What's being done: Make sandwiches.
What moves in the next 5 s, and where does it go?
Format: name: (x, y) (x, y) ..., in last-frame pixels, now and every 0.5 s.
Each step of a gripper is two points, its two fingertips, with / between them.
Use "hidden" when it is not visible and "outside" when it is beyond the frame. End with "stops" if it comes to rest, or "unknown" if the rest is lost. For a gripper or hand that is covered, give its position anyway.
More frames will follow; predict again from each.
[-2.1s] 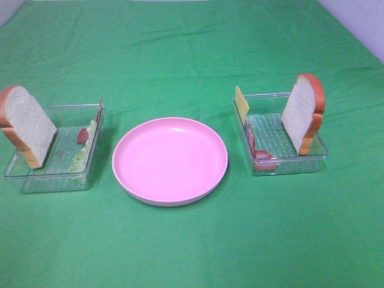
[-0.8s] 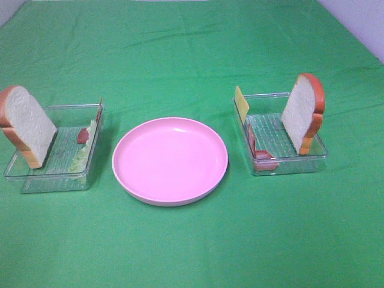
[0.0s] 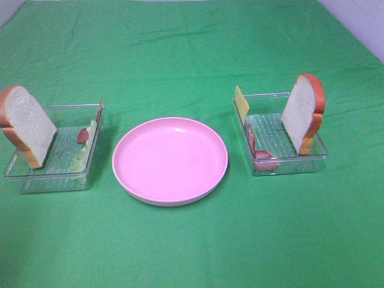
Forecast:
bread slice: (27, 126) (27, 126) (27, 126) (27, 126) (17, 90) (10, 51) (64, 34) (162, 78) (190, 136) (190, 146) (184, 155)
left gripper: outside outside (0, 105)/(8, 98) (11, 124)/(28, 119) outside outside outside (137, 76)/(150, 70) (172, 133)/(184, 129) (171, 143)/(183, 141) (153, 136)/(176, 134)

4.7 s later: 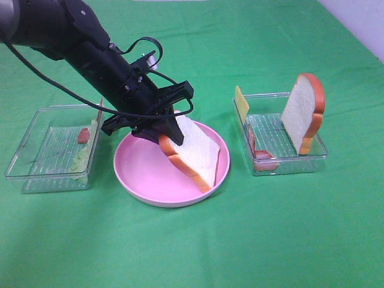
bread slice: (190, 151) (181, 158) (174, 164) stops
lettuce leaf: (83, 153) (83, 153) (83, 153) (83, 153) (83, 153) (83, 153) (83, 153) (83, 153) (84, 153) (89, 136) (137, 131)
left gripper: (169, 147)/(181, 145) (145, 131)/(174, 128) (116, 109)/(162, 107) (66, 77)/(118, 79) (37, 90)/(92, 94) (47, 144)/(97, 149) (64, 149)/(103, 152) (74, 148)/(98, 151) (82, 147)/(91, 149) (87, 132)/(93, 134) (125, 124)/(130, 125)

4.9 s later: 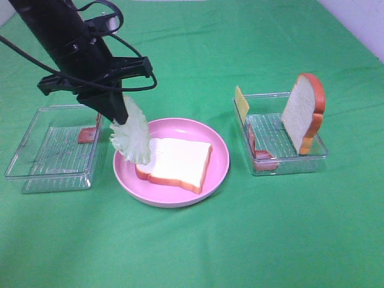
lettuce leaf: (131, 131) (178, 134) (189, 149) (176, 161) (170, 162) (166, 163) stops
left gripper: (119, 123)/(124, 124) (168, 128)/(173, 129) (176, 142)/(181, 143) (157, 149)/(166, 151) (142, 138)/(164, 143) (127, 120)/(167, 129) (81, 103)/(130, 108) (65, 104)/(113, 108) (72, 113)/(115, 117) (83, 118)/(111, 121) (95, 118)/(102, 119)

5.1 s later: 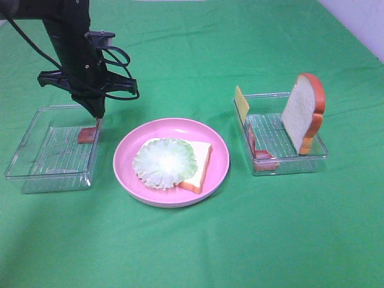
dark pink bacon strip: (92, 125) (99, 105) (153, 109) (193, 127) (190, 151) (177, 152) (172, 157) stops
left gripper: (97, 118)/(101, 118) (99, 101)/(102, 101) (151, 103)/(155, 103) (186, 116)/(191, 116) (174, 136)/(178, 135) (151, 133)/(167, 137) (123, 120)/(167, 134) (95, 91)/(144, 109) outside outside outside

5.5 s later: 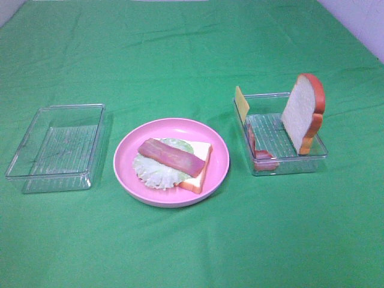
streaky pink bacon strip: (260, 152) (260, 152) (260, 152) (260, 152) (260, 152) (260, 152) (262, 151) (259, 136) (245, 99) (204, 83) (148, 103)
right gripper: outside outside outside outside (240, 121)/(275, 119) (242, 134)/(272, 130) (252, 142)/(268, 138) (253, 126)/(258, 124) (240, 87)/(245, 86) (197, 69)/(202, 68) (139, 89)/(144, 89)

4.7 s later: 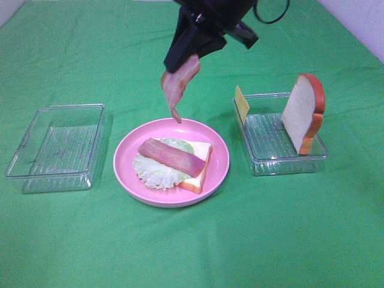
streaky pink bacon strip: (178, 85) (125, 118) (127, 140) (157, 162) (162, 165) stops
yellow cheese slice: (242, 105) (242, 105) (242, 105) (242, 105) (242, 105) (242, 105) (242, 105) (241, 105) (241, 105) (225, 95) (208, 84)
right gripper: (169, 71)/(174, 71) (117, 104)/(122, 104) (120, 128)/(125, 128) (166, 143)/(171, 142) (166, 129)/(197, 128) (191, 104)/(224, 103) (221, 78)/(252, 77) (227, 89)/(252, 87) (230, 105)/(247, 103) (220, 93)/(231, 91) (209, 76)/(214, 75)

